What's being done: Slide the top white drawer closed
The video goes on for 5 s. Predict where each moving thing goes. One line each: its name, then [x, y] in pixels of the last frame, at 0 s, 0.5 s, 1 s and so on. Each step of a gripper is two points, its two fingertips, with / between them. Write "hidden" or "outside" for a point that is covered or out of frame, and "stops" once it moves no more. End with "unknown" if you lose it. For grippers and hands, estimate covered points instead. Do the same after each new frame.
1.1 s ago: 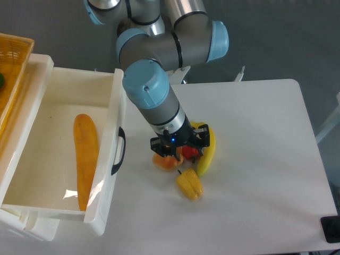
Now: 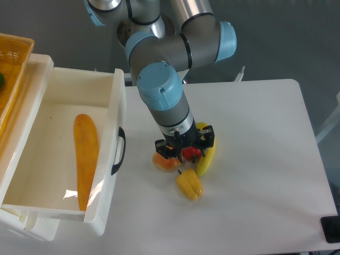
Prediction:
white drawer with black handle: [69, 146] [69, 146] [69, 146] [69, 146] [69, 146] [69, 146] [68, 145] [65, 145] [59, 144] [53, 145] [48, 147]
long orange baguette: [87, 159] [87, 159] [87, 159] [87, 159] [87, 159] [87, 159] [85, 159] [82, 158] [76, 158] [69, 159] [61, 159]
gripper: [203, 153]/[182, 159] [203, 155]/[182, 161] [203, 161]/[181, 169] [188, 167]/[167, 174] [184, 172]/[164, 177] [172, 174]/[152, 178] [167, 174]/[147, 178] [164, 174]/[143, 178] [155, 175]/[134, 178] [151, 176]/[130, 179] [142, 177]/[121, 179]

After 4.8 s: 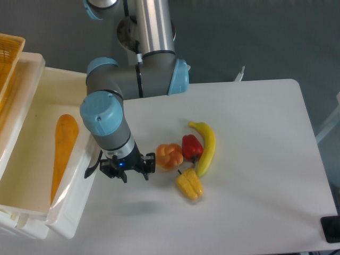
white drawer with black handle: [50, 147] [45, 147] [40, 148] [35, 148] [33, 148] [30, 149] [28, 149] stops
long orange baguette: [65, 160] [56, 159] [46, 157] [39, 156] hidden hidden hidden hidden hidden hidden hidden
gripper: [147, 177]/[127, 179] [136, 178]/[115, 179] [128, 177]/[107, 179] [116, 177]/[95, 177] [108, 175]/[87, 175] [103, 174]/[82, 174] [99, 174]/[79, 173] [97, 173]/[77, 172] [97, 173]/[76, 172] [96, 172]/[75, 171] [138, 176]/[116, 178]

